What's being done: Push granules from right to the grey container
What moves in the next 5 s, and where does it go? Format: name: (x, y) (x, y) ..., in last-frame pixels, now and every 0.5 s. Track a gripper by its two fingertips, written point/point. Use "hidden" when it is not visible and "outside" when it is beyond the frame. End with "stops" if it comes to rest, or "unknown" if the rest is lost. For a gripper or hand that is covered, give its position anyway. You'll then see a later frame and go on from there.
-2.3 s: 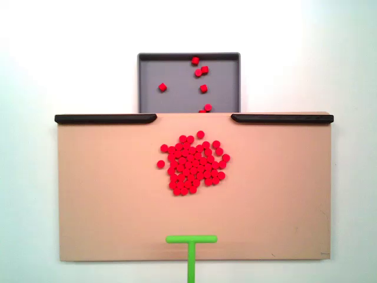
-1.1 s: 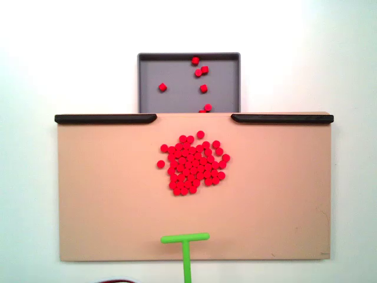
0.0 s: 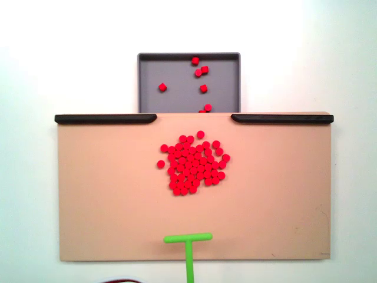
green T-shaped pusher: (189, 254) (244, 251) (278, 240) (289, 222) (292, 206) (281, 188) (272, 172) (264, 168) (256, 168) (251, 167) (247, 164)
robot gripper: outside outside (314, 254)/(297, 269) (320, 231)/(308, 249) (323, 207)/(316, 226) (311, 187)/(306, 207) (303, 171)/(299, 191) (295, 167)/(291, 186) (288, 167)/(284, 185) (283, 165)/(279, 184) (278, 164)/(273, 181)

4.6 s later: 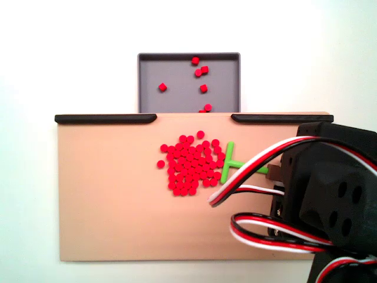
green T-shaped pusher: (250, 167) (246, 163) (242, 159) (242, 154) (238, 151) (234, 147) (230, 145) (228, 142) (227, 139) (224, 133) (221, 127)
robot gripper: (282, 165)/(278, 183) (277, 163)/(272, 181) (272, 162)/(265, 179) (270, 160)/(261, 176) (265, 158)/(254, 173) (260, 156)/(249, 170) (254, 156)/(242, 168) (250, 156)/(236, 166) (246, 157)/(230, 164) (242, 153)/(225, 159) (238, 148)/(221, 153)

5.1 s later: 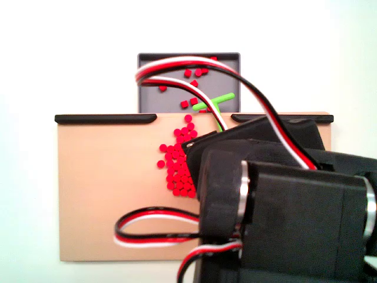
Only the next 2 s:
green T-shaped pusher: (221, 126) (217, 185) (213, 243) (197, 244) (191, 243)
robot gripper: (237, 147)/(220, 152) outside outside outside (204, 282)/(181, 282)

